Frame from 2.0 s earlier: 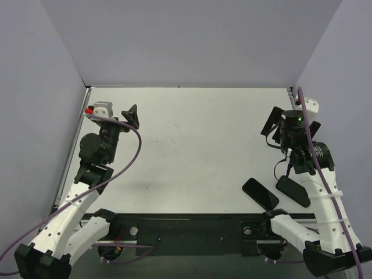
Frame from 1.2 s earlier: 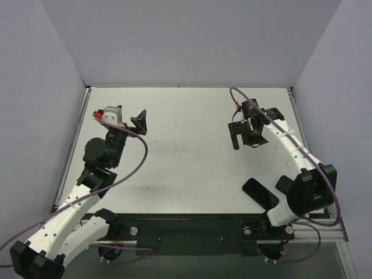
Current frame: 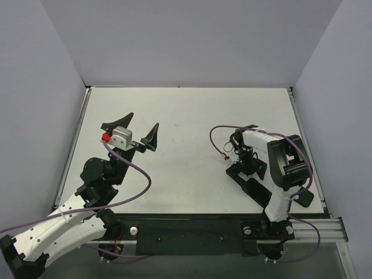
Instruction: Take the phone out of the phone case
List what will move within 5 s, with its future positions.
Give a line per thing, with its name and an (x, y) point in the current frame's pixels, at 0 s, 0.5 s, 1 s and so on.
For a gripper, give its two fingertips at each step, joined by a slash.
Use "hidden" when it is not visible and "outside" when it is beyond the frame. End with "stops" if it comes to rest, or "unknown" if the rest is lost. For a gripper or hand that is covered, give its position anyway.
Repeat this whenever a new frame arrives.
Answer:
black phone in case: (260, 194) (260, 194) (260, 194) (256, 188) (247, 176) (236, 162) (226, 150) (220, 147) (214, 144) (210, 141) (209, 139)
robot's left gripper: (133, 113)/(157, 122) (131, 113)/(156, 122) (129, 113)/(154, 122) (129, 114)/(155, 122) (129, 113)/(153, 118) (163, 123)/(180, 127) (195, 136)/(204, 145) (207, 148)/(213, 154) (208, 150)/(210, 151) (212, 149)/(213, 149) (214, 150)/(213, 151)
robot's right gripper: (247, 192)/(262, 180) (247, 194)/(262, 181) (249, 194)/(261, 183) (249, 192)/(259, 182) (230, 164)/(243, 156) (222, 148)/(237, 148) (223, 140)/(235, 144) (214, 130)/(224, 138) (210, 134)/(219, 140) (219, 131)/(230, 137) (212, 131)/(215, 132)

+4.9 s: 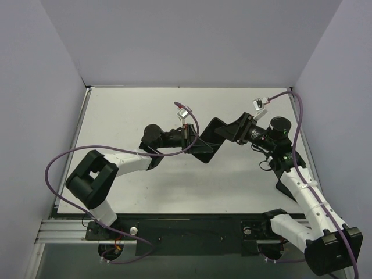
black phone in case: (210, 140) (206, 136) (205, 130) (206, 130) (204, 131) (203, 133) (202, 136) (201, 138) (200, 138) (201, 138) (203, 135)
robot's left gripper: (214, 149)/(214, 150) (207, 142)/(206, 145) (180, 137)/(182, 139) (186, 137)/(185, 138) (190, 143)/(190, 145) (188, 146)/(188, 147) (187, 150)/(186, 152) (180, 143)/(177, 150) (183, 142)/(181, 146) (183, 146)/(181, 151) (182, 148)/(182, 148)
robot's right gripper: (215, 130)/(220, 131) (207, 126)/(208, 126) (208, 118)/(208, 118) (209, 119)/(209, 119) (209, 119)/(209, 119) (208, 121)/(207, 121) (208, 125)/(207, 124) (206, 126)/(206, 125) (205, 126)/(204, 126) (206, 125)/(205, 125) (207, 123)/(206, 123)

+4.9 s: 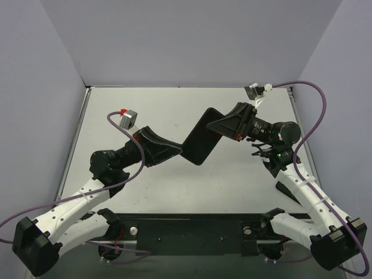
black phone in case: (203, 137) (203, 129) (203, 122) (203, 118) (205, 117) (207, 116) (208, 115) (208, 115) (208, 114) (208, 108) (211, 111)
robot's left gripper: (182, 148)/(182, 148) (191, 147)/(191, 147) (189, 150)/(185, 162) (180, 138)/(180, 146) (189, 134)/(189, 140) (191, 134)/(190, 139) (191, 134)/(190, 136) (193, 132)/(191, 135) (193, 133)/(192, 135) (195, 125)/(193, 127) (194, 125)/(192, 128)
robot's right gripper: (207, 124)/(206, 124) (206, 109)/(204, 109) (196, 103)/(195, 104) (205, 99)/(204, 100) (208, 98)/(207, 98) (207, 99)/(206, 100) (208, 99)/(206, 100) (208, 99)/(206, 99) (208, 98)/(207, 99) (206, 89)/(204, 91) (210, 89)/(208, 90)

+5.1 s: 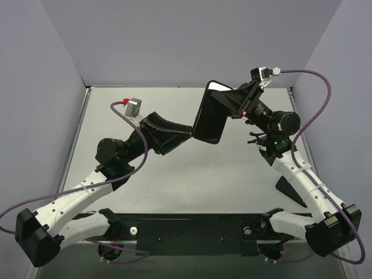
black phone in case: (212, 112) (214, 113) (213, 114) (212, 114) (212, 115) (210, 110) (206, 108) (199, 105) (202, 110) (205, 116) (205, 117)
robot's left gripper: (192, 127)/(190, 133) (203, 138)/(203, 145) (207, 132)/(207, 137) (208, 133)/(208, 136) (210, 135)/(211, 138) (205, 129)/(207, 134) (199, 128)/(200, 129) (182, 123)/(183, 121) (175, 127)/(178, 127) (177, 129)/(177, 136) (187, 129)/(184, 139)
robot's right gripper: (211, 93)/(209, 94) (212, 97)/(211, 98) (215, 96)/(215, 97) (218, 97)/(218, 98) (219, 96)/(219, 97) (213, 93)/(212, 95) (211, 93)/(210, 95) (205, 95)/(204, 97) (207, 95)/(206, 96) (210, 101)/(209, 102) (207, 104)/(206, 105)

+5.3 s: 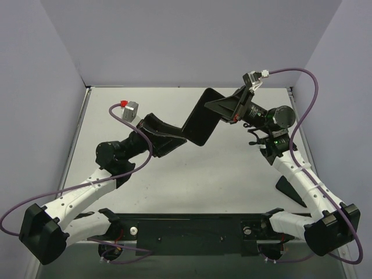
black phone in case: (204, 117) (206, 115) (208, 118) (206, 118) (205, 116) (205, 112) (208, 101) (208, 92) (209, 101) (212, 119) (212, 120)
robot's left gripper: (188, 131)/(186, 138) (187, 126)/(187, 127) (184, 128)/(181, 137) (188, 128)/(184, 135) (189, 130)/(188, 134) (190, 126)/(188, 130) (190, 114)/(190, 116) (188, 104)/(189, 105) (187, 119)/(191, 121) (186, 138)/(188, 145) (198, 140)/(195, 141)
robot's right gripper: (206, 104)/(205, 104) (208, 101)/(207, 102) (210, 105)/(209, 105) (208, 106)/(207, 106) (207, 104)/(206, 104) (206, 99)/(204, 100) (209, 88)/(208, 90) (212, 77)/(210, 79) (208, 93)/(208, 94) (211, 108)/(211, 108) (211, 107)/(211, 108)

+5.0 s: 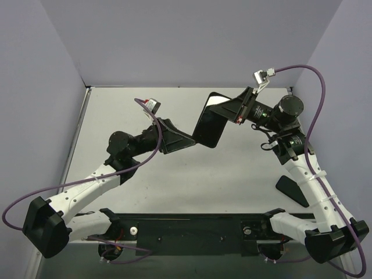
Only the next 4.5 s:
black phone in case: (212, 120) (214, 115) (215, 113) (215, 112) (213, 111) (210, 113) (208, 112) (204, 110) (199, 109) (192, 103)
robot's left gripper: (198, 140)/(195, 141) (202, 145)/(199, 147) (206, 140)/(203, 141) (206, 138)/(203, 139) (205, 136)/(202, 136) (204, 138)/(204, 137) (203, 136)/(203, 136) (194, 127)/(193, 128) (195, 123)/(195, 123) (191, 118)/(190, 118)
robot's right gripper: (211, 107)/(211, 108) (215, 101)/(215, 101) (215, 100)/(215, 101) (215, 100)/(215, 101) (212, 99)/(213, 100) (208, 102)/(209, 102) (206, 102)/(207, 102) (202, 102)/(202, 102) (200, 100)/(200, 100) (192, 117)/(198, 116)

